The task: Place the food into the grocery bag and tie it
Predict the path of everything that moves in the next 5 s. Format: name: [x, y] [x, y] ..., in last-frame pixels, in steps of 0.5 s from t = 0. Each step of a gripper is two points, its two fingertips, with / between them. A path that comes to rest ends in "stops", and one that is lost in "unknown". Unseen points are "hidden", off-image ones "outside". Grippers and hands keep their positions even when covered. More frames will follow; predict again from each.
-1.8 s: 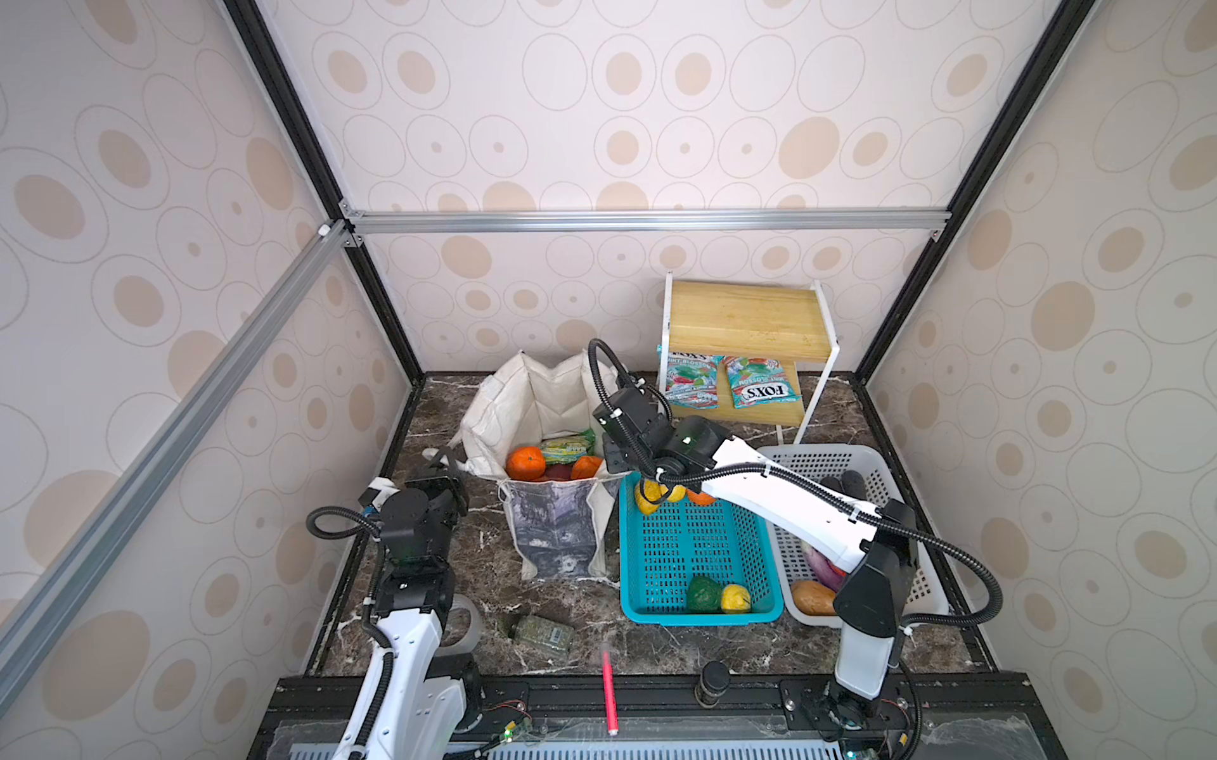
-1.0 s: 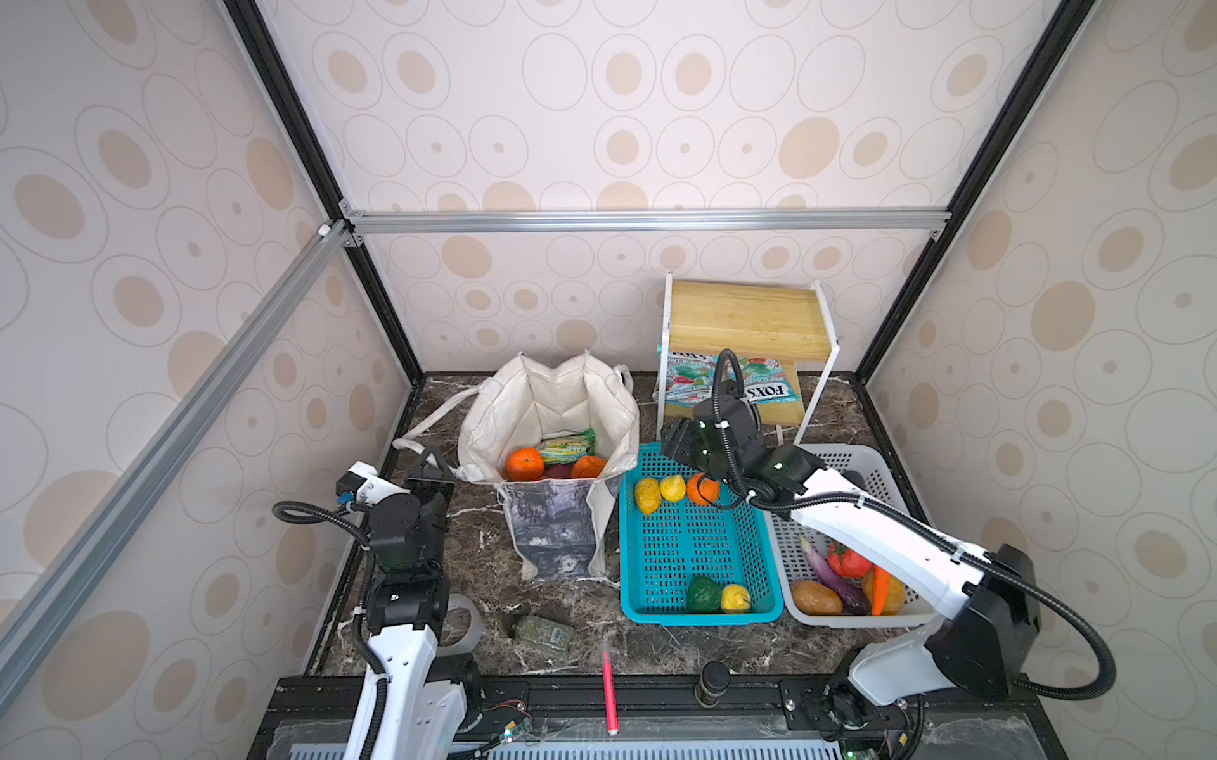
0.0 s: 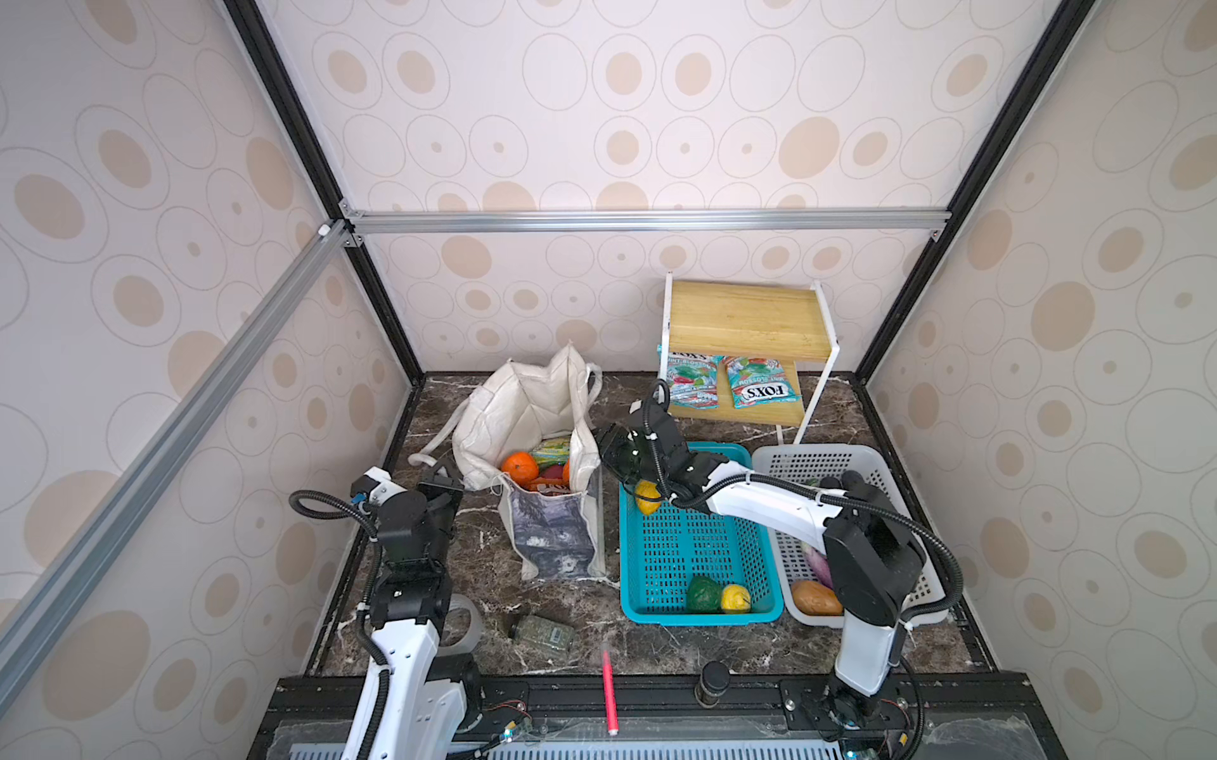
cream canvas tote bag: [534, 458] [531, 458] [540, 458] [541, 461] [547, 468] [552, 474] stops
robot's left gripper: [443, 464]/[444, 462] [443, 465]/[444, 462] [435, 458]/[436, 456] [450, 422]/[452, 420] [527, 407]/[544, 406] [568, 411]/[584, 413] [571, 395]/[589, 399] [550, 389]/[565, 383] [555, 377]/[562, 368] [568, 369]/[571, 365] [554, 372]/[558, 365]
robot's right gripper: [581, 437]/[599, 455] [572, 434]/[577, 442] [614, 449]/[616, 451] [639, 405]/[642, 405] [627, 421]/[630, 421] [608, 428]/[611, 427] stops

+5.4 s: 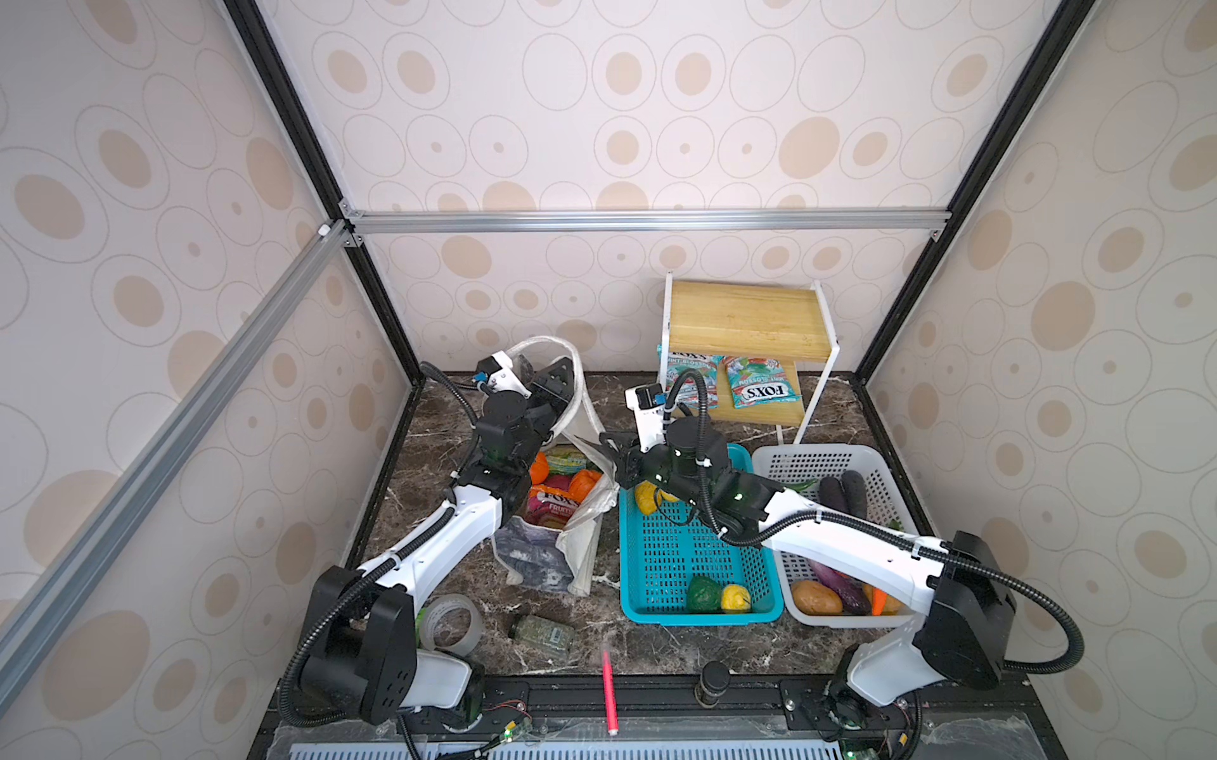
cream canvas tote bag: [551, 479] [551, 480] [550, 482] [548, 483] [548, 483] [546, 483] [543, 482] [542, 481] [544, 478] [552, 477] [527, 462]
robot's left gripper: [565, 369]/[569, 361] [580, 363]/[586, 354] [588, 359]/[592, 352] [592, 355]/[593, 353] [585, 353]/[586, 351] [581, 358]/[582, 356] [575, 360]/[575, 358] [570, 358]/[570, 356] [551, 364]/[552, 363] [505, 379]/[506, 377] [425, 354]/[426, 352]
robot's right gripper: [601, 437]/[603, 435] [597, 441]/[600, 439] [597, 438]/[599, 437] [601, 435]/[608, 431] [618, 427]/[648, 414] [604, 437]/[618, 426] [569, 426]/[582, 412] [558, 413]/[563, 409] [581, 415]/[582, 415] [614, 417]/[615, 417] [616, 391]/[618, 390]

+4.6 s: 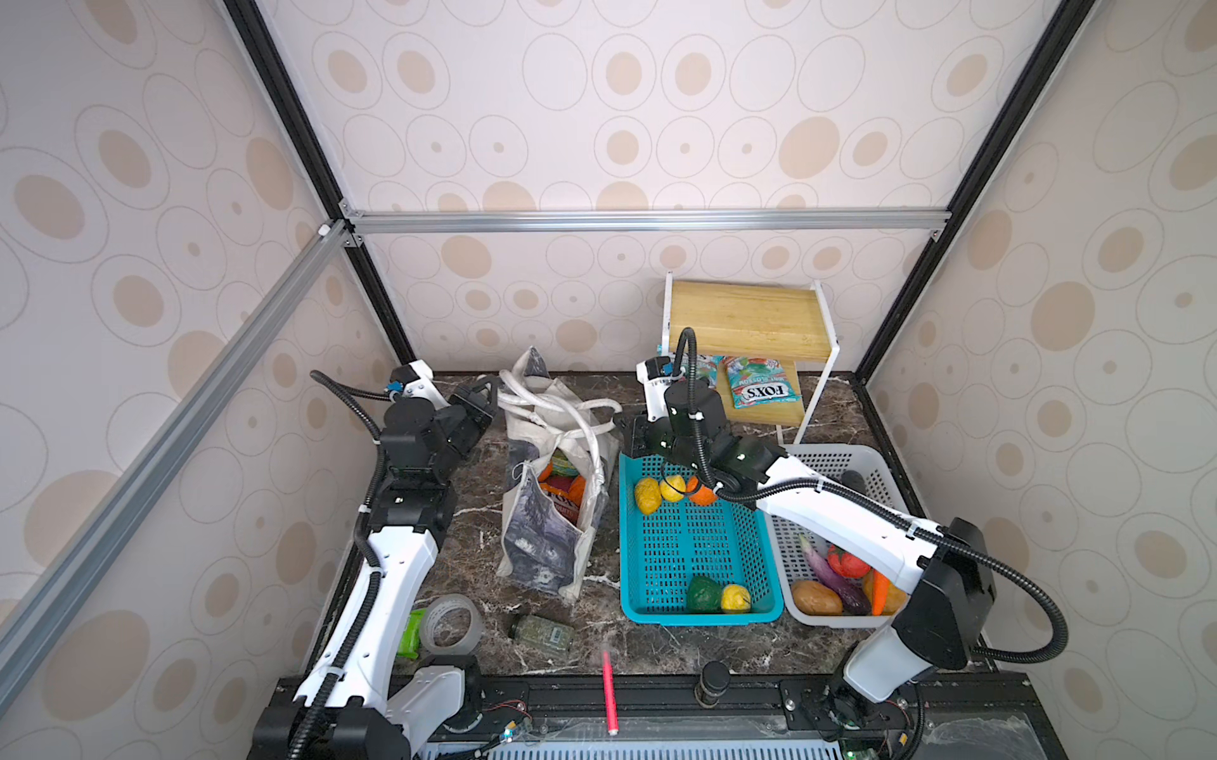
cream canvas tote bag: [553, 477] [521, 458] [518, 469] [507, 455] [512, 444] stops
robot's left gripper: [489, 380]/[490, 378] [418, 354]/[419, 352] [401, 396]/[402, 394] [388, 385]/[389, 382] [411, 386]/[411, 384] [408, 394]/[407, 381] [387, 402]/[394, 364] [384, 441]/[421, 409] [445, 486]/[493, 466] stops
robot's right gripper: [618, 416]/[619, 415] [617, 388]/[619, 388] [622, 412]/[624, 412] [602, 368]/[603, 368] [610, 364]/[611, 364] [591, 369]/[605, 364] [575, 371]/[625, 348] [693, 438]/[748, 419] [805, 491]/[859, 500] [796, 485]/[844, 493] [785, 479]/[833, 486]

